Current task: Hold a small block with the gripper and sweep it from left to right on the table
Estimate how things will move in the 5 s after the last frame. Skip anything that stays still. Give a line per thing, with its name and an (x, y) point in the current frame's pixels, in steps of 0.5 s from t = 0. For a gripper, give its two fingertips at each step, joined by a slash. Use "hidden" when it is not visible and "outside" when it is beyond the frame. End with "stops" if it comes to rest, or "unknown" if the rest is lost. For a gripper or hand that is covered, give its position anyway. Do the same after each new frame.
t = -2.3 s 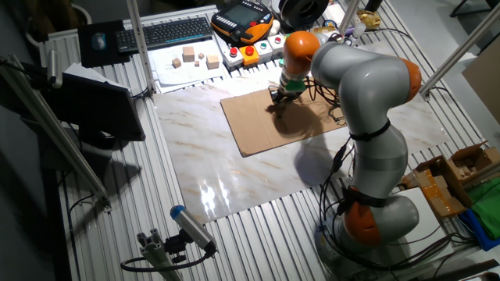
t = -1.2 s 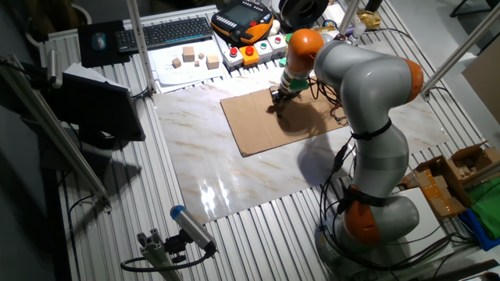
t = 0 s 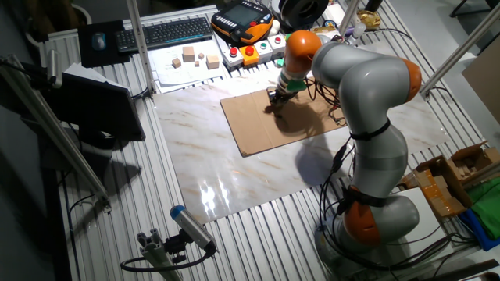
small wooden block: (278, 106) (277, 106) (275, 106) (274, 106) (273, 106) (271, 106) (270, 106) (268, 106) (267, 107) stops
gripper: (273, 104)/(279, 103) (272, 104)/(278, 103) (270, 105)/(276, 104) (269, 105)/(275, 104) (267, 105)/(273, 104) (266, 105)/(272, 104) (265, 105)/(271, 104) (263, 106)/(269, 105) stops

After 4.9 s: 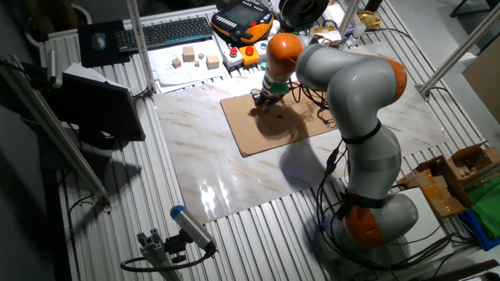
small wooden block: (264, 107) (262, 107) (261, 107) (260, 108) (259, 108) (258, 108) (257, 108) (256, 108) stops
gripper: (259, 106)/(266, 106) (258, 107)/(264, 106) (256, 107)/(262, 106) (255, 107)/(261, 107) (254, 108)/(260, 107) (252, 108)/(259, 107) (251, 108)/(258, 108) (250, 108)/(256, 108) stops

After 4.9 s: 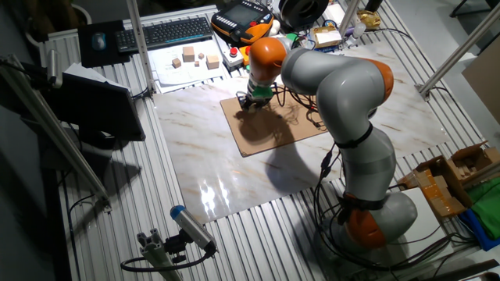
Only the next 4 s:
gripper: (246, 109)/(253, 109) (245, 110)/(252, 109) (243, 110)/(250, 109) (242, 110)/(248, 110) (240, 110)/(250, 109) (239, 106)/(254, 106) (247, 100)/(261, 99) (261, 94)/(269, 94) (273, 96)/(273, 96)

